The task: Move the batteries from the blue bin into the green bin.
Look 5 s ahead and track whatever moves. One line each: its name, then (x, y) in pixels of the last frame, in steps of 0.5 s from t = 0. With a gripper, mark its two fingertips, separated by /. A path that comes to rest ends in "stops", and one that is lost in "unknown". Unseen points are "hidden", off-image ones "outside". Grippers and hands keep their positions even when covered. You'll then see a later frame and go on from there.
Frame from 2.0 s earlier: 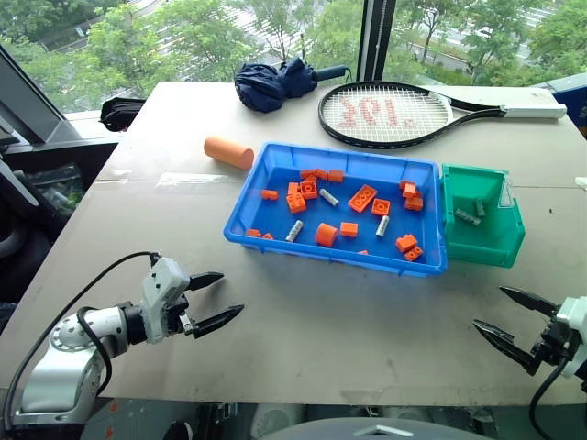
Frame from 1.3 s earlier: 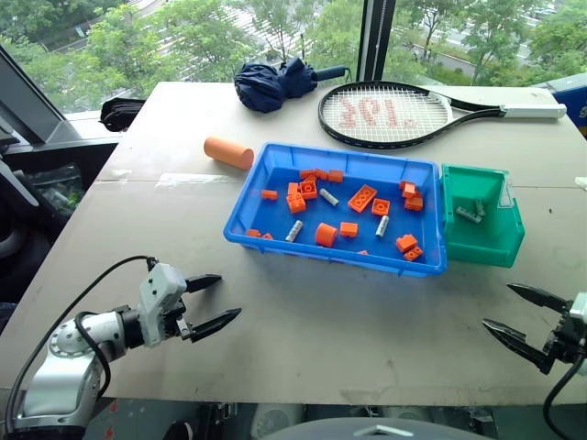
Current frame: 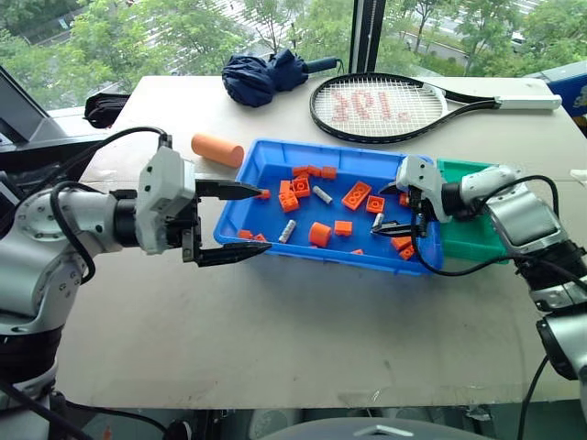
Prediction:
grey battery: (377, 223) (375, 222) (377, 221) (345, 181) (342, 183) (338, 184) (351, 186) (363, 188) (464, 179) (456, 226) hidden
long orange brick: (356, 195) (355, 194) (355, 193) (328, 172) (325, 173) stops
square orange brick: (375, 204) (374, 203) (373, 203) (378, 203) (382, 199) (377, 200) (381, 201) (384, 202) stops
left gripper: (263, 192)/(271, 245) (270, 183)/(277, 236) (272, 179)/(277, 232) (272, 178)/(276, 231) (252, 175)/(260, 224) (227, 176)/(241, 221) (236, 171)/(250, 217) (246, 166)/(260, 214) (298, 157)/(306, 209) (278, 164)/(287, 213) (208, 183)/(227, 223)
right gripper: (379, 192)/(371, 231) (378, 205)/(363, 236) (376, 209)/(363, 229) (370, 203)/(371, 220) (360, 186)/(349, 191) (334, 180)/(323, 193) (349, 181)/(340, 192) (364, 183)/(358, 192) (459, 166)/(454, 173) (426, 178)/(422, 182) (313, 186)/(306, 193)

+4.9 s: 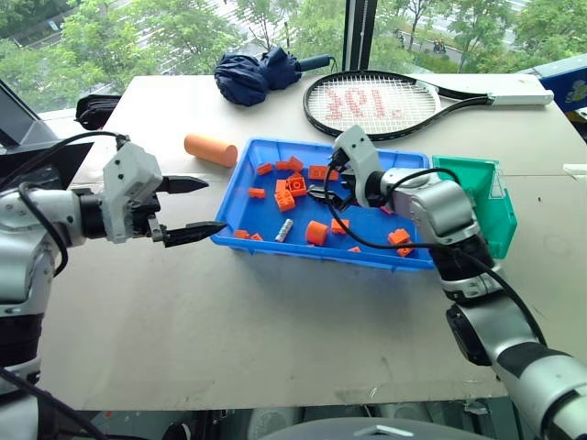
grey battery: (316, 193) (314, 195) (350, 171) (454, 181) (465, 214) hidden (458, 220) stops
long orange brick: (323, 172) (321, 172) (322, 172) (319, 172) (318, 172) (318, 172) (315, 173) (311, 174) (310, 174) (310, 174) hidden
left gripper: (209, 184)/(227, 224) (206, 177)/(225, 218) (239, 165)/(257, 209) (295, 170)/(305, 220) (257, 178)/(270, 223) (212, 195)/(231, 237) (193, 206)/(214, 247) (189, 218)/(208, 258) (186, 218)/(205, 260) (184, 210)/(203, 252) (183, 213)/(202, 255)
right gripper: (313, 185)/(306, 192) (313, 189)/(306, 196) (352, 168)/(345, 177) (455, 180)/(448, 187) (388, 186)/(381, 192) (313, 198)/(311, 218) (277, 210)/(282, 238) (271, 221)/(285, 247) (271, 222)/(283, 247) (277, 220)/(287, 243) (271, 219)/(276, 235)

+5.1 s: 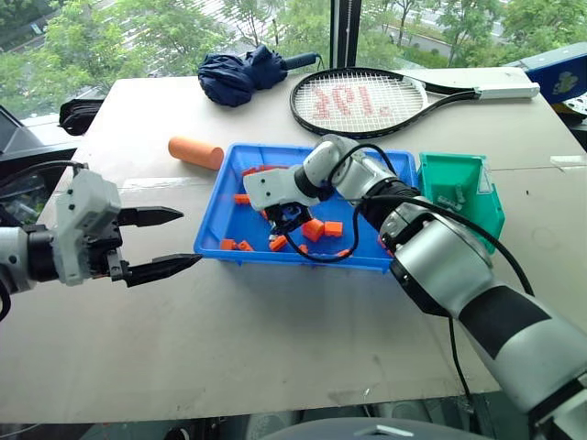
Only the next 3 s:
grey battery: hidden hidden hidden (443, 222) hidden (458, 228) (452, 225)
grey battery: (455, 218) (453, 217) (453, 217) (453, 217) hidden (467, 224) (461, 222)
grey battery: (274, 228) (275, 231) (275, 232) (274, 226) (275, 194) (449, 163) (476, 203)
long orange brick: hidden (308, 174) (308, 174) (308, 174) hidden (322, 174) (317, 174)
left gripper: (183, 214)/(202, 256) (185, 211)/(204, 253) (185, 212)/(203, 254) (186, 210)/(205, 253) (196, 199)/(215, 243) (274, 158)/(282, 214) (300, 149)/(305, 203)
right gripper: (270, 218)/(273, 233) (271, 226)/(280, 240) (272, 227)/(279, 238) (272, 221)/(277, 230) (272, 190)/(275, 200) (446, 159)/(442, 169) (495, 180)/(475, 192)

